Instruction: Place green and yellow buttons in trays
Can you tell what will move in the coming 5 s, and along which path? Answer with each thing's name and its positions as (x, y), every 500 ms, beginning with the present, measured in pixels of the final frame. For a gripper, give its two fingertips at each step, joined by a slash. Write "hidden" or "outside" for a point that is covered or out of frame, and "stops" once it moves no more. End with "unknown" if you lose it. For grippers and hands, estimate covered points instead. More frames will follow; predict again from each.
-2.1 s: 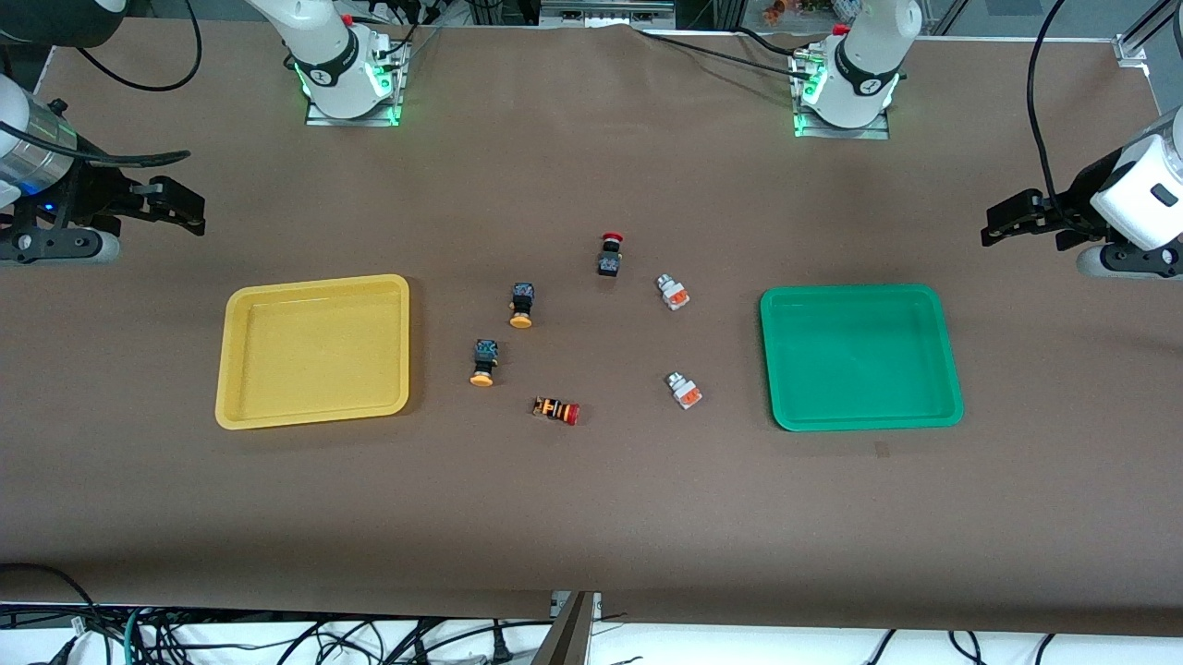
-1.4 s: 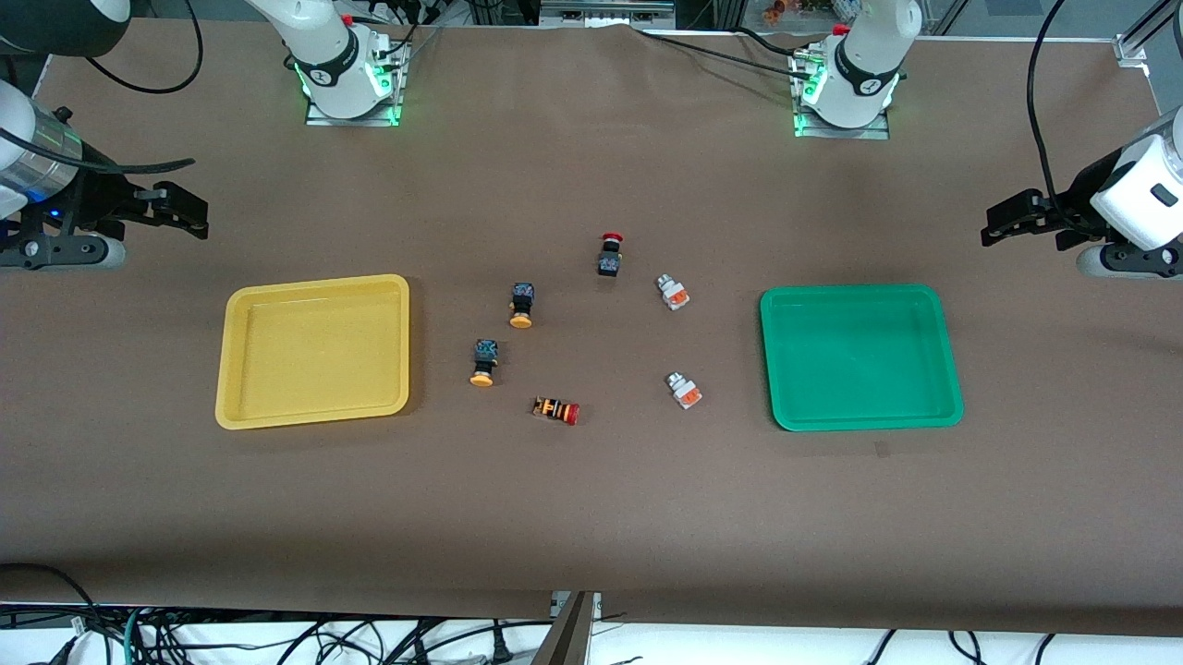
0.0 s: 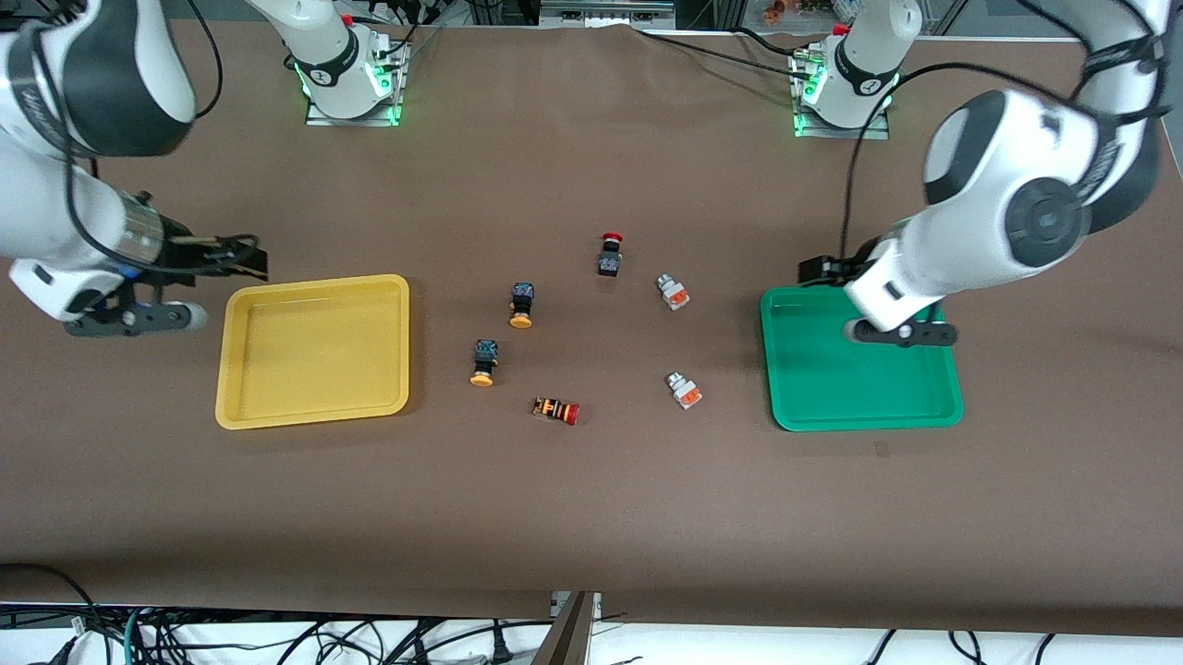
black button with yellow cap: (484, 362) (484, 362) (484, 362) (484, 362) (483, 363) (465, 368) (401, 369) (311, 361) (296, 352) (296, 349) hidden
white and orange button: (673, 292) (673, 292) (673, 292) (673, 292) (675, 291) (701, 283) (766, 279) (838, 312) (852, 365) (834, 385) (828, 389)
robot's left gripper: (804, 281)/(863, 284) (711, 318)/(763, 307) (662, 312)/(705, 297) (655, 301)/(694, 286) (665, 299)/(682, 292) (688, 290)/(708, 283) (754, 289)/(777, 282) (832, 313)/(854, 309) (838, 379)/(860, 376) (823, 390)/(845, 387) (818, 387)/(865, 382)
robot's right gripper: (199, 282)/(265, 277) (331, 337)/(388, 337) (424, 345)/(476, 349) (453, 353)/(501, 360) (464, 356)/(507, 363) (474, 360)/(495, 363) (388, 362)/(410, 361) (297, 356)/(320, 355) (286, 350)/(307, 349) (281, 346)/(313, 344) (323, 350)/(372, 345)

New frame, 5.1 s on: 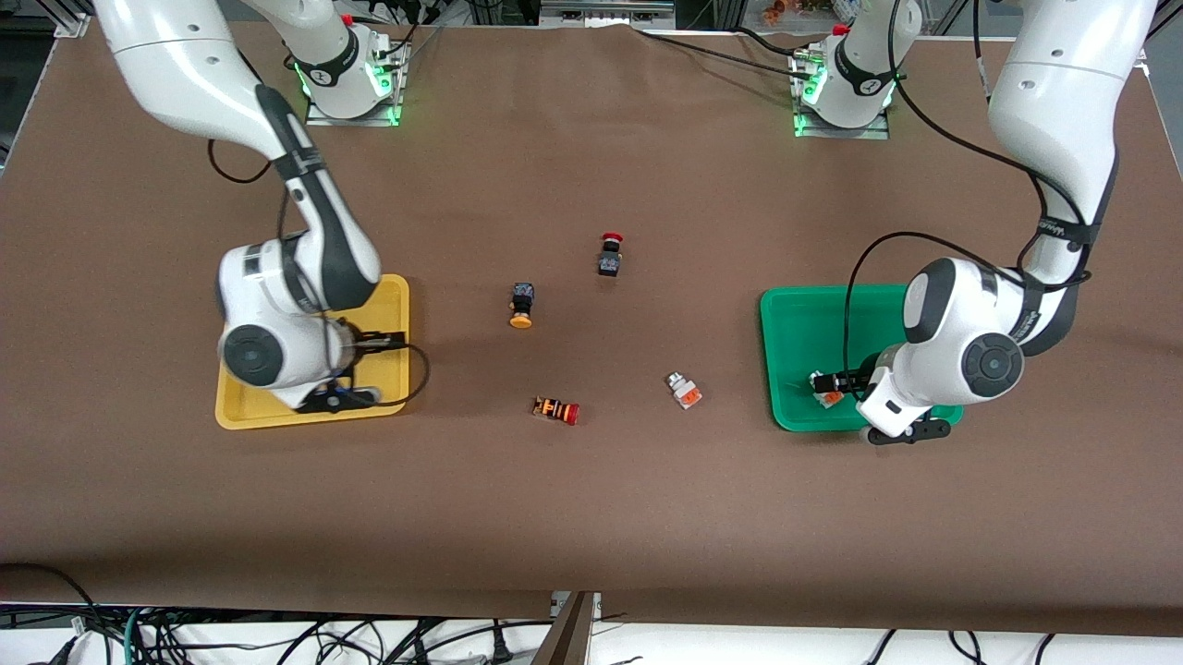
black button with yellow cap: (521, 305) (521, 305) (521, 305) (521, 306) (499, 319) (438, 343) (371, 356) (359, 358) stops
white and orange button: (684, 390) (684, 390) (684, 390) (684, 390) (684, 390) (682, 391) (683, 391) (717, 381) (784, 365) (852, 350) (852, 350)
robot's left gripper: (821, 385)/(869, 379) (805, 379)/(852, 365) (748, 368)/(793, 346) (679, 374)/(721, 349) (658, 407)/(695, 383) (663, 410)/(698, 388) (671, 407)/(688, 396) (713, 382)/(733, 372) (816, 336)/(840, 330) (858, 347)/(880, 344) (834, 363)/(858, 360)
robot's right gripper: (344, 344)/(394, 340) (440, 315)/(489, 313) (488, 300)/(535, 300) (498, 297)/(540, 298) (510, 299)/(530, 299) (421, 333)/(442, 332) (359, 346)/(381, 344) (336, 351)/(372, 348) (287, 354)/(344, 350) (214, 319)/(279, 316) (158, 255)/(229, 250)

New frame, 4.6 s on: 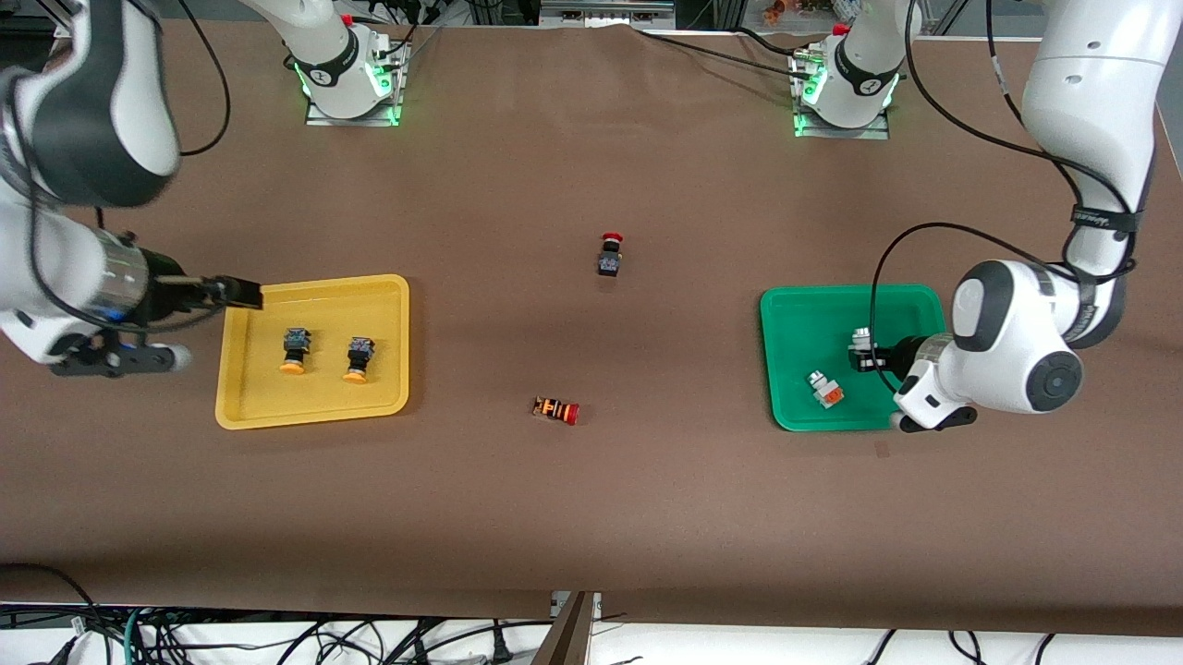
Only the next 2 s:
robot's left gripper: (854, 353)/(875, 350) (833, 363)/(861, 360) (871, 345)/(922, 340) (956, 294)/(1020, 288) (987, 246)/(1059, 245)
robot's right gripper: (196, 307)/(261, 305) (152, 248)/(225, 243) (106, 208)/(184, 205) (111, 213)/(188, 211) (115, 215)/(191, 212)

